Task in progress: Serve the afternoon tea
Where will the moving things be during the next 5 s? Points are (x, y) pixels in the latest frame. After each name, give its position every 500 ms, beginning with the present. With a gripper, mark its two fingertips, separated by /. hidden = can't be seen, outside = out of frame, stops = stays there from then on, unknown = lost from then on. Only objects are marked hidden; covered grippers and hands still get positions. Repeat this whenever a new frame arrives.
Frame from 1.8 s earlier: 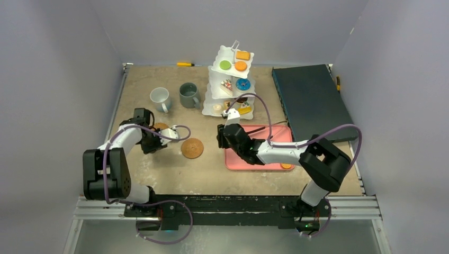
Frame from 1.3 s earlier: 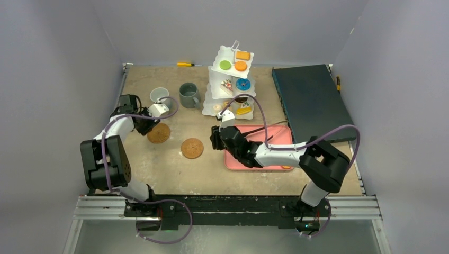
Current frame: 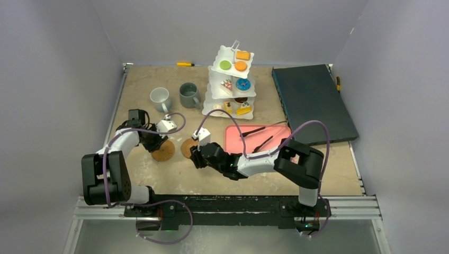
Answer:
round woven coaster: (163, 150) (167, 150) (172, 149) stops
dark grey mug: (189, 95) (189, 95) (189, 95) (189, 95) (189, 95) (189, 96) (189, 97) (188, 102) (185, 111) (187, 119) (195, 128)
robot's left gripper: (156, 144)/(159, 148) (160, 144)/(163, 148) (164, 141)/(168, 146) (141, 111)/(154, 122) (141, 107)/(155, 116) (140, 105)/(154, 113) (139, 104)/(153, 112) stops
robot's right gripper: (191, 156)/(197, 152) (186, 157)/(192, 154) (196, 155)/(201, 152) (191, 107)/(200, 103) (187, 105)/(199, 99) (188, 102)/(200, 95) (190, 101)/(199, 96) (193, 100)/(195, 99) (190, 109)/(192, 108) stops

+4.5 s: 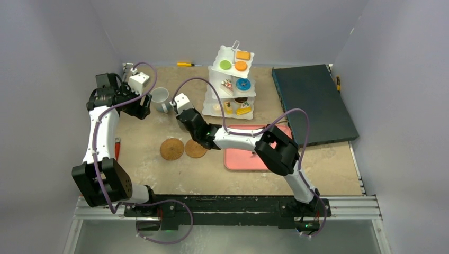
round woven coaster: (196, 147) (195, 150) (188, 165) stops
dark grey mug: (187, 119) (195, 128) (198, 138) (198, 139) (199, 140) (199, 138) (200, 135) (184, 128) (175, 128) (169, 128) (173, 128)
robot's left gripper: (136, 105)/(150, 112) (136, 104)/(150, 111) (137, 104)/(150, 111) (137, 104)/(150, 111) (136, 104)/(149, 111) (135, 105)/(149, 112) (139, 112)/(152, 119) (147, 114)/(158, 121) (154, 117)/(163, 122) (152, 114)/(161, 120) (152, 107)/(161, 114)
robot's right gripper: (187, 113)/(190, 111) (190, 112)/(193, 111) (185, 109)/(186, 109) (183, 121)/(195, 112) (186, 132)/(194, 123) (188, 128)/(191, 126) (195, 126)/(197, 123) (187, 129)/(189, 126) (175, 127)/(177, 123) (172, 128)/(174, 125) (176, 130)/(178, 126)

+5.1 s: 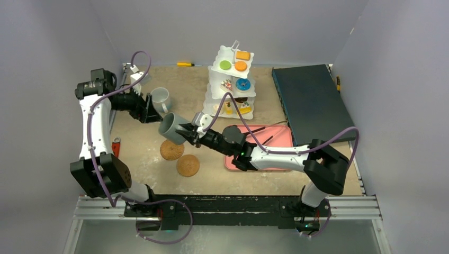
round woven coaster: (188, 165) (188, 165) (188, 165) (188, 165) (188, 165) hidden hidden (201, 150) stops
dark grey mug: (174, 128) (172, 128) (171, 128) (170, 125) (167, 121) (166, 119) (165, 124) (162, 132) (161, 130) (161, 130) (173, 138)
robot's left gripper: (154, 111)/(163, 118) (166, 121)/(167, 122) (165, 120)/(166, 121) (162, 117)/(163, 118) (160, 113)/(161, 113) (158, 110)/(159, 111) (158, 116)/(158, 116) (155, 123)/(156, 123) (155, 121)/(156, 122) (155, 122)/(156, 122) (153, 115)/(166, 124)
robot's right gripper: (176, 129)/(178, 126) (174, 128)/(176, 124) (181, 137)/(190, 121) (190, 152)/(201, 137) (181, 175)/(189, 160) (180, 171)/(187, 160) (191, 157)/(198, 148) (182, 150)/(193, 133) (170, 149)/(177, 131) (170, 139)/(172, 134) (186, 148)/(187, 145)

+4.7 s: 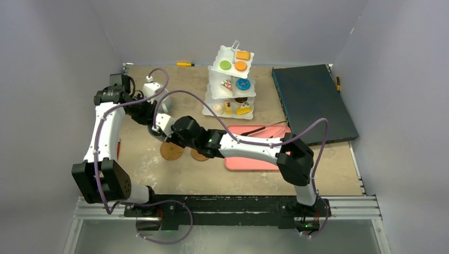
dark grey mug: (161, 130) (183, 145) (198, 146) (200, 145) stops
robot's left gripper: (155, 121)/(156, 122) (152, 110)/(166, 120) (150, 108)/(165, 118) (150, 108)/(165, 117) (150, 108)/(165, 118) (147, 107)/(163, 115) (145, 104)/(158, 109) (136, 102)/(149, 105) (127, 104)/(141, 105) stops
robot's right gripper: (172, 136)/(173, 133) (192, 149)/(194, 146) (206, 150)/(208, 148) (207, 151)/(210, 148) (208, 151)/(210, 149) (202, 150)/(213, 140) (178, 129)/(193, 117) (164, 117)/(175, 107) (163, 116)/(173, 108) (160, 111)/(167, 105) (163, 107)/(167, 104)

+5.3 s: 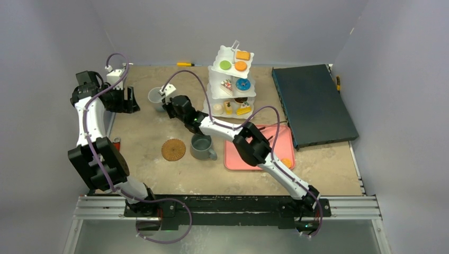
white mug: (159, 99) (157, 111) (156, 125) (158, 137) (165, 143) (167, 144) (169, 146) stops
robot's left gripper: (126, 107)/(139, 108) (124, 106)/(137, 108) (117, 108)/(131, 109) (114, 108)/(128, 108) (114, 108)/(129, 109) (114, 108)/(129, 109) (114, 108)/(130, 109) (115, 107)/(131, 108) (123, 112)/(140, 113) (143, 120)/(160, 121) (154, 119)/(171, 120)
robot's right gripper: (165, 105)/(166, 105) (164, 111)/(165, 110) (155, 120)/(156, 118) (168, 146)/(169, 145) (172, 148)/(173, 147) (175, 150)/(176, 149) (176, 152)/(178, 151) (170, 158)/(182, 147) (190, 125)/(210, 113) (277, 103)/(296, 108) (304, 103)/(322, 113)

